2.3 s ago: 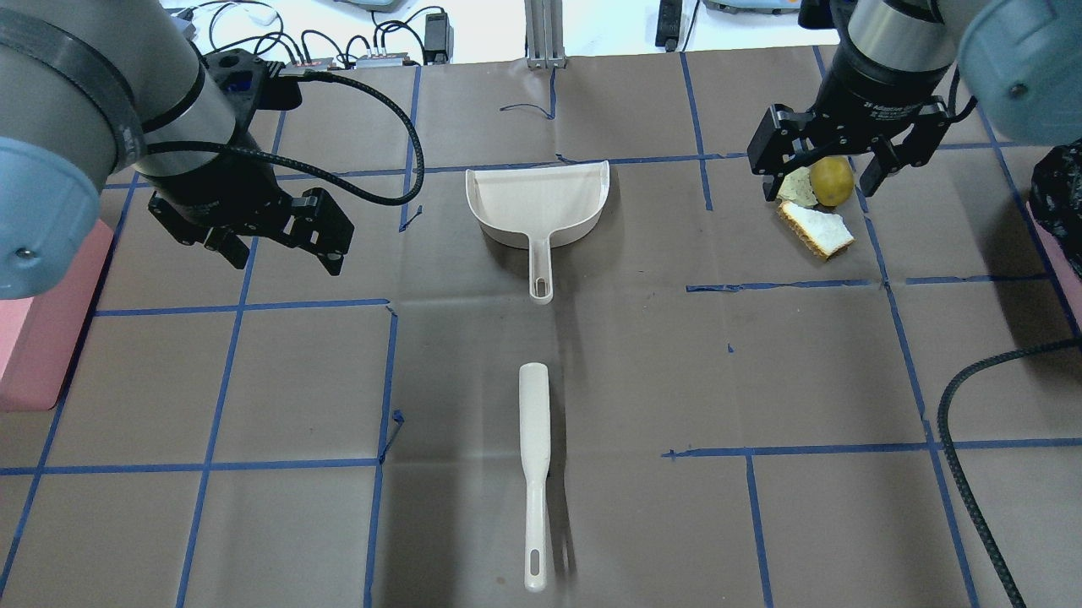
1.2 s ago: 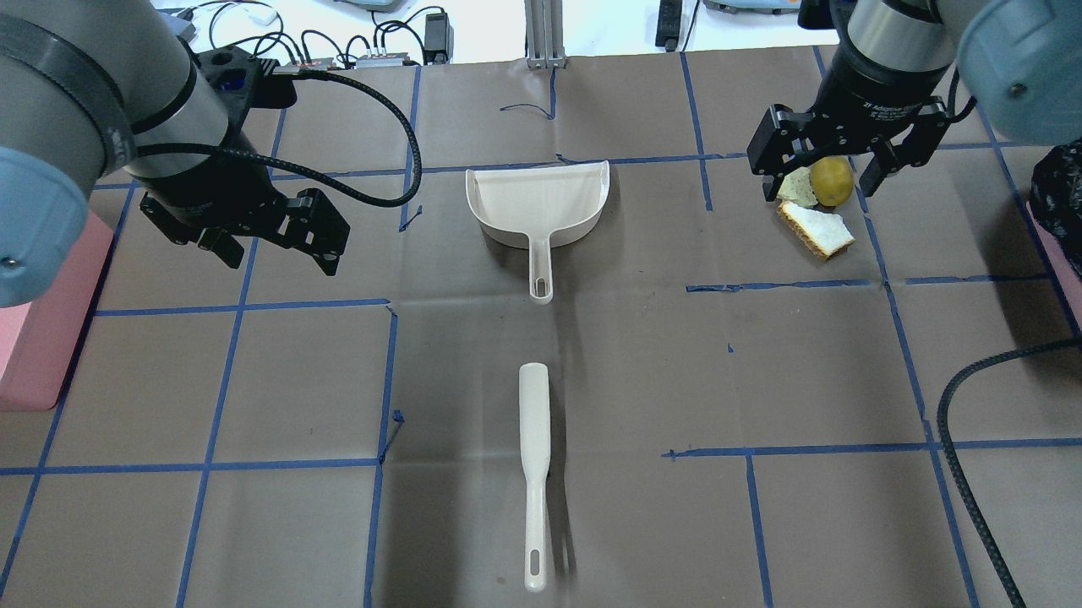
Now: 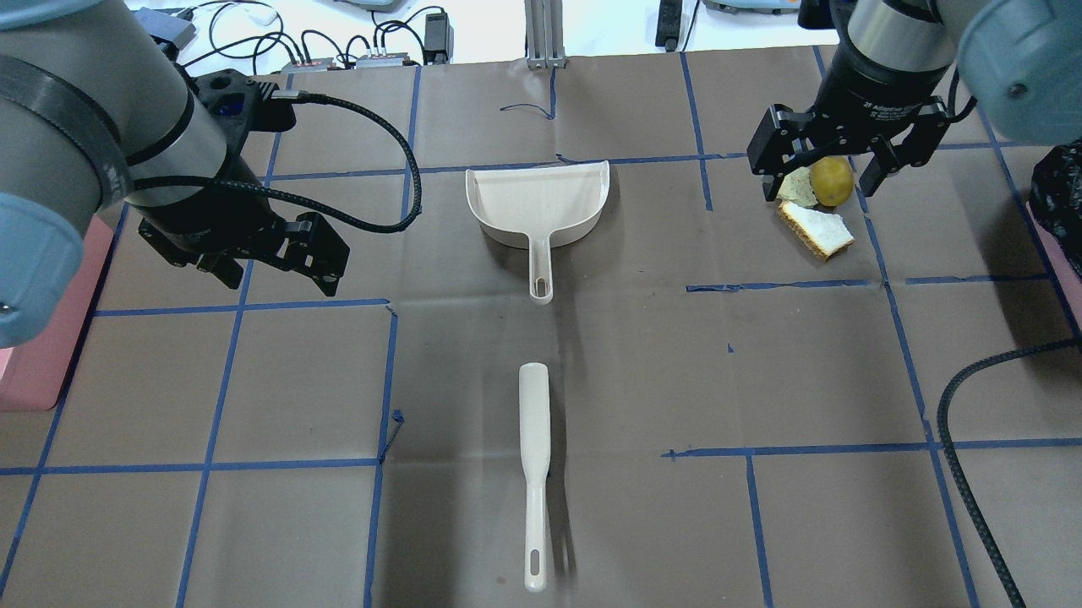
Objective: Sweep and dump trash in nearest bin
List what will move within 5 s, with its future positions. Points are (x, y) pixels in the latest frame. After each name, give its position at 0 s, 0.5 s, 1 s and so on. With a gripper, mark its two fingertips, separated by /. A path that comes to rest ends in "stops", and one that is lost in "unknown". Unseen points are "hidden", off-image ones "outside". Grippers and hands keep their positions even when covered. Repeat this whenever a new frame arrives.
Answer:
robot's left gripper: (242, 281)/(331, 288) (252, 285)/(341, 287) (296, 305)/(385, 301) (363, 368)/(451, 364) (431, 417)/(513, 413) (463, 469)/(539, 462) (478, 490)/(551, 482) (496, 502)/(567, 496) (496, 506)/(566, 500) (502, 511)/(567, 505) (513, 517)/(565, 512)

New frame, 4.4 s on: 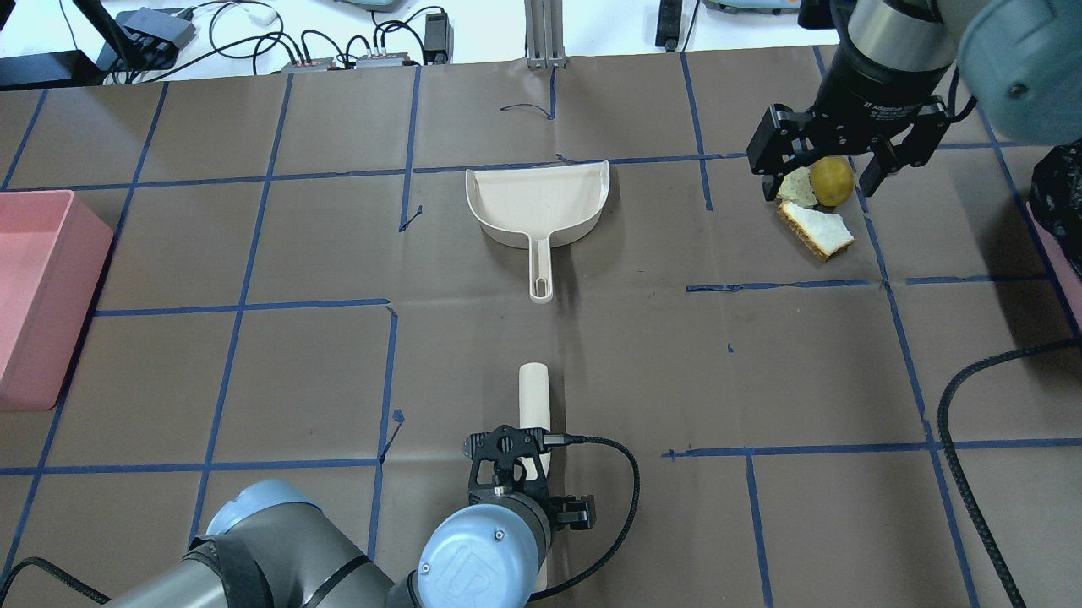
white hand brush: (534, 469) (534, 469) (534, 469) (541, 473) (544, 467) (506, 442) (457, 365) (378, 295) (331, 265) (321, 270) (312, 283)
robot's left gripper: (500, 510)/(567, 503) (509, 515)/(565, 510) (518, 518)/(564, 515) (533, 519)/(554, 517) (540, 514)/(560, 513) (501, 497)/(522, 494) (451, 425)/(473, 423) (357, 342)/(381, 342) (308, 310)/(332, 309) (304, 319)/(328, 319) (294, 332)/(317, 331)
robot's right gripper: (770, 194)/(860, 191) (770, 194)/(859, 191) (770, 194)/(860, 191) (770, 194)/(860, 191) (770, 194)/(860, 191) (769, 194)/(859, 191) (769, 195)/(859, 192) (770, 194)/(860, 192) (725, 187)/(811, 185) (594, 158)/(671, 157) (525, 181)/(593, 181)

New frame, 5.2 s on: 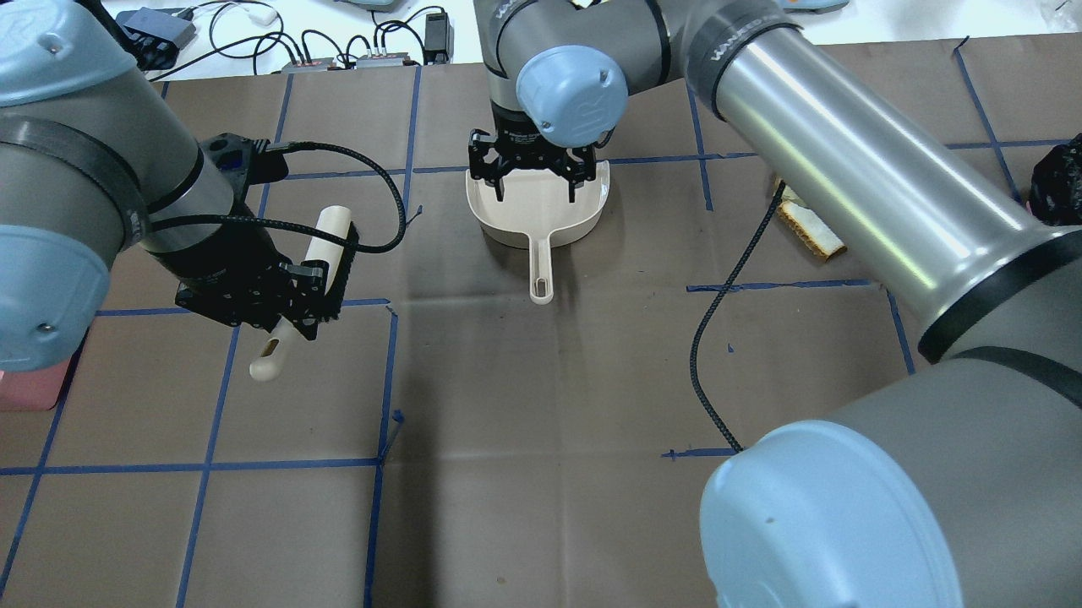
white hand brush: (306, 287) (305, 296) (304, 306) (304, 307) (304, 309) (304, 309) (304, 313) (306, 313) (312, 312) (327, 310) (353, 303)
white dustpan: (538, 211) (538, 211) (538, 211) (538, 211) (538, 211) (538, 211) (538, 212) (549, 197) (574, 172) (621, 144) (687, 135)
robot's left gripper: (288, 335)/(312, 333) (286, 347)/(309, 345) (286, 354)/(310, 351) (287, 355)/(311, 353) (286, 356)/(310, 354) (287, 357)/(311, 354) (287, 359)/(311, 356) (289, 361)/(312, 359) (292, 359)/(315, 356) (308, 356)/(331, 352) (337, 351)/(360, 347)
robot's right gripper: (507, 196)/(572, 198) (498, 229)/(561, 230) (504, 247)/(565, 249) (506, 249)/(566, 252) (509, 247)/(569, 251) (511, 253)/(570, 256) (522, 258)/(564, 260) (538, 255)/(559, 256) (557, 212)/(579, 214) (601, 182)/(626, 183) (711, 167)/(738, 165)

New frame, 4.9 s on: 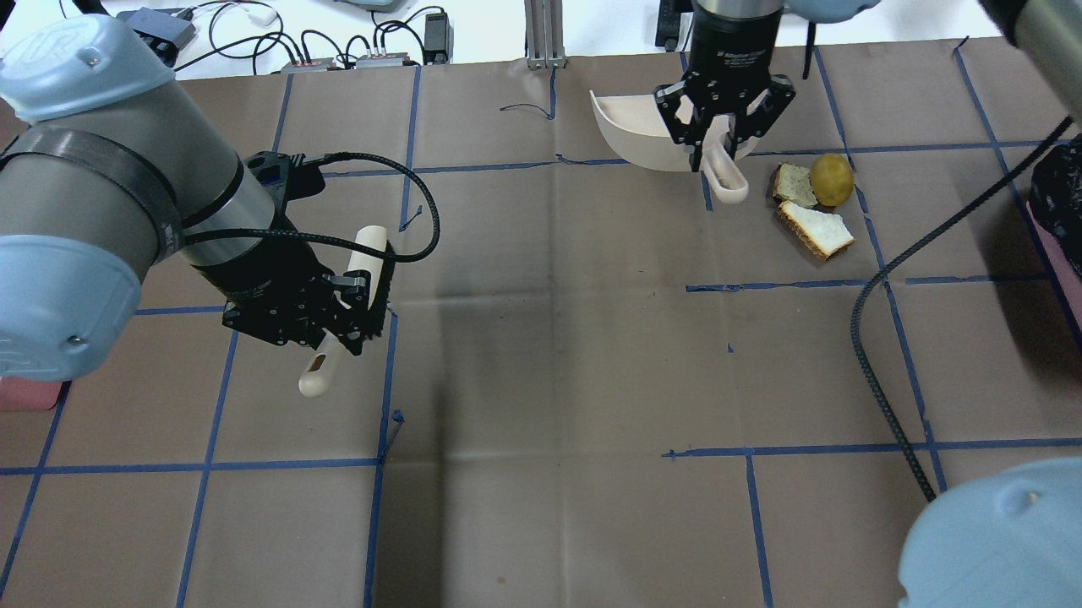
white hand brush: (348, 304) (384, 299) (460, 271) (558, 235) (651, 205) (698, 191) (723, 184) (747, 177) (756, 186) (759, 199) (760, 211)
white dustpan: (675, 133) (778, 144) (876, 160) (953, 174) (999, 193) (1000, 201) (978, 201) (955, 201) (938, 200) (932, 201) (928, 203)
robot's left gripper: (333, 353)/(356, 348) (370, 349)/(393, 344) (448, 328)/(471, 324) (544, 274)/(565, 273) (640, 255)/(661, 255) (703, 214)/(723, 216) (725, 201)/(744, 204) (730, 204)/(747, 208) (739, 220)/(757, 223) (746, 227)/(763, 231) (750, 244)/(767, 246)
robot's right gripper: (693, 169)/(720, 167) (829, 177)/(856, 171) (967, 199)/(989, 188) (1073, 205)/outside outside outside outside (1066, 192)/(1062, 172) (1041, 186)/(1036, 167) (1033, 178)/(1027, 159) (1024, 180)/(1017, 162)

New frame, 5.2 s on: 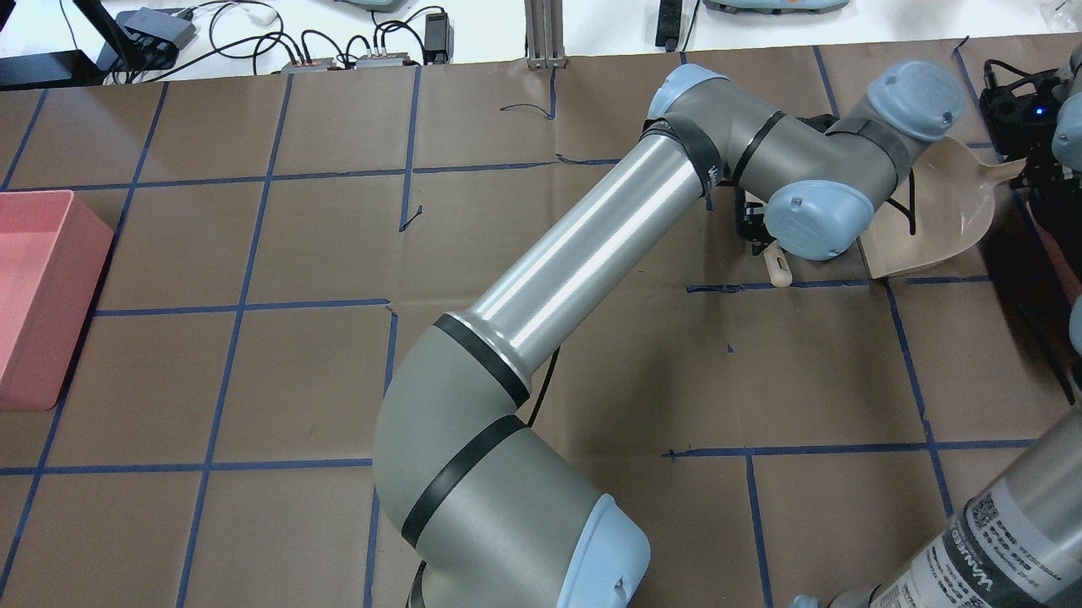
white hand brush: (761, 216) (792, 225) (822, 235) (865, 238) (895, 249) (887, 235) (858, 260) (838, 283) (878, 287) (924, 280) (920, 276)
white dustpan: (926, 204) (924, 204) (922, 204) (921, 204) (920, 204) (919, 204) (913, 205) (907, 206) stops
yellow-brown potato: hidden hidden hidden hidden hidden hidden hidden (908, 180) (908, 178) (925, 174) (930, 174)
robot's left gripper: (753, 248)/(770, 250) (769, 260)/(787, 262) (810, 271)/(828, 272) (857, 270)/(876, 270) (901, 285)/(922, 285) (874, 274)/(895, 274) (838, 290)/(856, 288) (832, 316)/(849, 313) (872, 323)/(890, 318) (932, 308)/(953, 301) (927, 303)/(948, 298)

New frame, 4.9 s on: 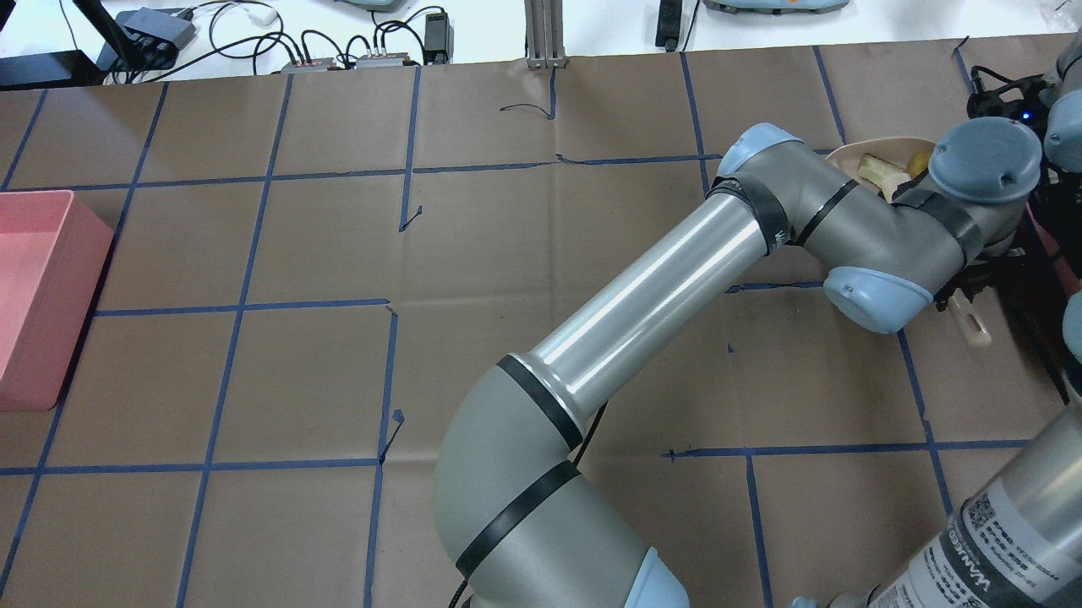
white hand brush: (926, 277) (877, 268) (813, 214) (740, 199) (646, 290) (616, 358) (594, 423) (573, 488) (562, 502) (550, 510) (548, 513)
white dustpan: (903, 206) (901, 206) (900, 206) (898, 206) (881, 197) (890, 184) (901, 171) (913, 157) (984, 167) (1064, 185) (1076, 151)
yellow-brown potato: (930, 174) hidden (920, 181) (915, 181) (899, 172) (909, 159) (921, 145) (933, 132) (1014, 141) hidden hidden
small bread chunk: (881, 176) hidden hidden (864, 179) (849, 170) (855, 156) (864, 142) (873, 128) (946, 137) (1045, 151) hidden
triangular bread slice: hidden hidden (903, 235) (898, 233) (883, 225) (890, 214) (900, 202) (910, 191) (992, 204) (1070, 208) hidden
robot's left gripper: (935, 302)/(956, 297) (872, 301)/(892, 299) (809, 250)/(829, 249) (736, 246)/(757, 246) (643, 329)/(664, 327) (570, 451)/(591, 449) (556, 536)/(577, 533) (557, 554)/(579, 554) (551, 563)/(572, 563) (545, 572)/(566, 570) (542, 574)/(565, 573)
robot's right gripper: (1007, 190)/(1000, 172) (1003, 190)/(996, 173) (1000, 190)/(993, 172) (994, 191)/(988, 173) (978, 185)/(971, 167) (975, 172)/(969, 153) (990, 160)/(984, 140) (1020, 148)/(1013, 128) outside outside outside

